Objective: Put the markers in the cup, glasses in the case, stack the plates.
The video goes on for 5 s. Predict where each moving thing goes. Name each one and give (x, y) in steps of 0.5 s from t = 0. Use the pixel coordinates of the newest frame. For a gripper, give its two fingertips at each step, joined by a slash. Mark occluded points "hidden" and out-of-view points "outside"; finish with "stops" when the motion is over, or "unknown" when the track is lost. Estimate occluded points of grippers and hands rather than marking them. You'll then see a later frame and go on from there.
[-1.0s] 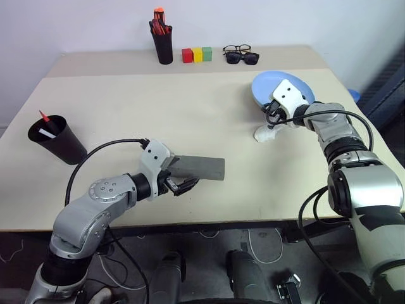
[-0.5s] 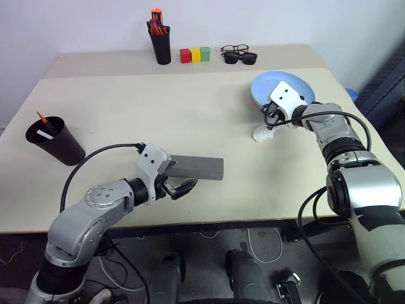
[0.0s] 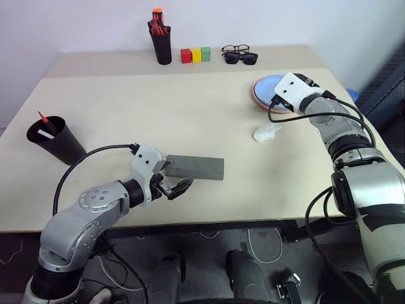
crumpled white tissue: (266, 132) (265, 132) (261, 134) (254, 137) (274, 101) (271, 104) (267, 107) (267, 111) (268, 120) stops
left gripper: (172, 161)/(193, 180) (177, 155)/(196, 175) (178, 149)/(196, 170) (175, 149)/(192, 170) (175, 149)/(192, 170) (172, 152)/(190, 172) (169, 154)/(188, 174) (165, 156)/(185, 176) (160, 158)/(181, 178) (162, 156)/(183, 176) (163, 156)/(183, 176)
right gripper: (282, 96)/(275, 105) (279, 111)/(276, 117) (270, 125)/(270, 128) (256, 135)/(254, 137) (277, 101)/(275, 105) (273, 105)/(271, 108) (269, 108)/(267, 111) (277, 99)/(270, 103) (291, 85)/(276, 89) (280, 106)/(268, 111) (272, 119)/(265, 123)

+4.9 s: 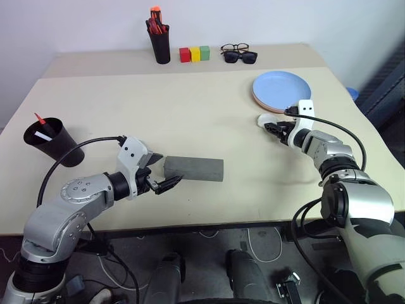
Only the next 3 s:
crumpled white tissue: (268, 122) (268, 116) (266, 106) (263, 100) (277, 97) (286, 98) (296, 99)
left gripper: (163, 156)/(183, 176) (164, 157)/(184, 177) (165, 157)/(184, 176) (166, 157)/(185, 176) (162, 157)/(181, 176) (148, 157)/(169, 176) (134, 158)/(157, 177)
right gripper: (273, 121)/(264, 125) (271, 113)/(268, 116) (269, 103)/(267, 106) (267, 96)/(265, 99) (286, 95)/(280, 99) (296, 122)/(288, 130) (306, 149)/(296, 161)

